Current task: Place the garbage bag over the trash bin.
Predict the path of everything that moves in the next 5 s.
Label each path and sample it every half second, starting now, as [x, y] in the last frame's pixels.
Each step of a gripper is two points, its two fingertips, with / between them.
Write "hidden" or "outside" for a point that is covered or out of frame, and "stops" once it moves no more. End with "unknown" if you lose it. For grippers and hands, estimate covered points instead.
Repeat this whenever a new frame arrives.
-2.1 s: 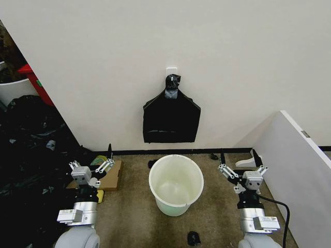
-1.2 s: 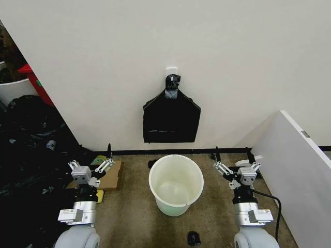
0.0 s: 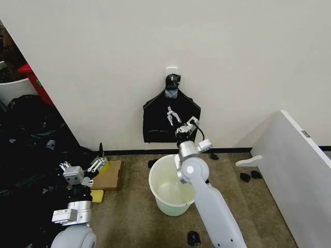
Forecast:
black garbage bag: [172, 116] [172, 116] [172, 116] [172, 117] [174, 120] [176, 125] [176, 128] [173, 124] [170, 120] stops
robot's right gripper: [178, 114]/[170, 104] [176, 100]/[171, 93] [174, 95]/[173, 94] [172, 107]/[172, 107] [172, 146]/[172, 146] [171, 178]/[171, 179] [176, 171]/[175, 173] [194, 151]/[182, 157] [188, 134]/[171, 143] [184, 131]/[174, 138] [184, 129]/[182, 130]

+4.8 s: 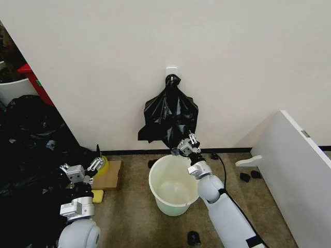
black garbage bag: [170, 120] [171, 120] [171, 120] [172, 121] [172, 119] [170, 118] [172, 120] [173, 129] [172, 136] [179, 146] [177, 152]
robot's left gripper: [71, 150]/[97, 146] [73, 147]/[99, 143] [129, 111]/[147, 125] [149, 116]/[157, 135] [144, 119]/[150, 131] [145, 123]/[146, 125] [143, 121]/[143, 121] [138, 134]/[138, 134] [130, 128]/[130, 128] [147, 139]/[148, 139] [161, 155]/[161, 155]
robot's right gripper: [183, 130]/[178, 134] [186, 132]/[186, 132] [177, 129]/[177, 129] [176, 129]/[175, 129] [174, 129]/[174, 129] [175, 129]/[175, 129] [190, 128]/[190, 128] [208, 144]/[208, 144] [211, 150]/[211, 150] [212, 149]/[212, 149] [207, 159]/[207, 159]

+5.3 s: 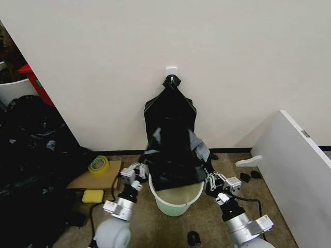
black garbage bag: [175, 156] [176, 161] [176, 164] [175, 163] [178, 165] [176, 155] [175, 148] [177, 154] [179, 161] [181, 168] [178, 155]
robot's left gripper: [146, 153]/[146, 153] [146, 155]/[146, 155] [145, 157]/[145, 157] [158, 164]/[158, 164] [158, 169]/[158, 169] [151, 150]/[151, 150] [151, 145]/[151, 145] [151, 148]/[151, 148] [157, 159]/[157, 159] [160, 163]/[160, 163] [151, 146]/[151, 146]
robot's right gripper: [203, 161]/[203, 161] [195, 168]/[195, 168] [197, 173]/[197, 173] [196, 167]/[196, 167] [205, 174]/[205, 174] [196, 163]/[196, 163] [194, 161]/[194, 161] [192, 164]/[192, 164] [191, 172]/[191, 172] [190, 172]/[190, 172] [188, 166]/[188, 166]

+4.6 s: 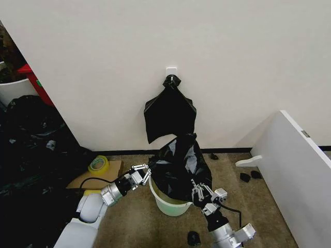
black garbage bag: [182, 169] [177, 152] [176, 148] [176, 153] [178, 161] [179, 167] [179, 169] [174, 175] [172, 180] [173, 181] [174, 176]
robot's left gripper: [160, 162]/[160, 162] [150, 144]/[150, 144] [148, 133]/[148, 133] [155, 144]/[155, 144] [157, 155]/[157, 155] [161, 163]/[161, 163] [159, 172]/[159, 172] [146, 174]/[146, 174] [138, 188]/[138, 188] [147, 193]/[147, 193] [146, 179]/[146, 179]
robot's right gripper: [190, 172]/[190, 172] [188, 165]/[187, 165] [191, 158]/[191, 158] [189, 165]/[189, 165] [195, 169]/[195, 169] [198, 172]/[198, 172] [199, 182]/[199, 182] [199, 200]/[199, 200] [202, 199]/[202, 199] [207, 200]/[207, 200] [205, 190]/[205, 190]

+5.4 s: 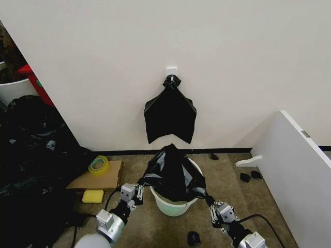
black garbage bag: [174, 175] [176, 177] [176, 187] [178, 191] [177, 194] [175, 191] [174, 194] [175, 197] stops
robot's left gripper: [145, 176]/[145, 176] [154, 179]/[154, 179] [153, 191]/[153, 191] [153, 199]/[153, 199] [152, 197]/[152, 197] [150, 193]/[150, 193] [135, 193]/[145, 199] [123, 194]/[142, 205] [127, 193]/[145, 208] [136, 198]/[145, 221] [133, 190]/[144, 212]
robot's right gripper: [204, 194]/[204, 194] [206, 197]/[206, 197] [206, 200]/[206, 200] [208, 206]/[208, 206] [208, 205]/[208, 205] [205, 203]/[204, 204] [212, 202]/[202, 212] [219, 200]/[203, 218] [220, 199]/[206, 219] [221, 199]/[205, 216] [219, 201]/[206, 221]

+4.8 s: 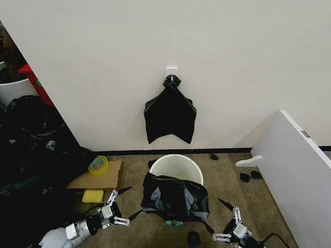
black garbage bag: [175, 199] [174, 200] [175, 199] [175, 198] [174, 199] [174, 200] [174, 200] [174, 200] [170, 195] [165, 188] [165, 190]
pale green trash bin: [176, 184] [176, 184] [176, 184] [176, 184] [176, 184] [176, 184] [176, 184] [176, 184] [174, 182] [176, 183] [182, 191]
robot's left gripper: [131, 189]/[141, 211] [144, 194]/[154, 219] [170, 191]/[179, 217] [184, 190]/[193, 215] [182, 193]/[193, 218] [161, 182]/[171, 211] [109, 145]/[128, 152] [92, 148]/[113, 151] [93, 150]/[113, 152] [92, 152]/[112, 153] [94, 150]/[115, 151]
robot's right gripper: [218, 201]/[204, 220] [214, 203]/[201, 223] [211, 203]/[198, 224] [211, 204]/[198, 225] [208, 205]/[196, 229] [224, 171]/[206, 184] [205, 147]/[194, 159] [188, 147]/[178, 158] [185, 156]/[180, 161] [200, 169]/[199, 169] [206, 187]/[205, 187]

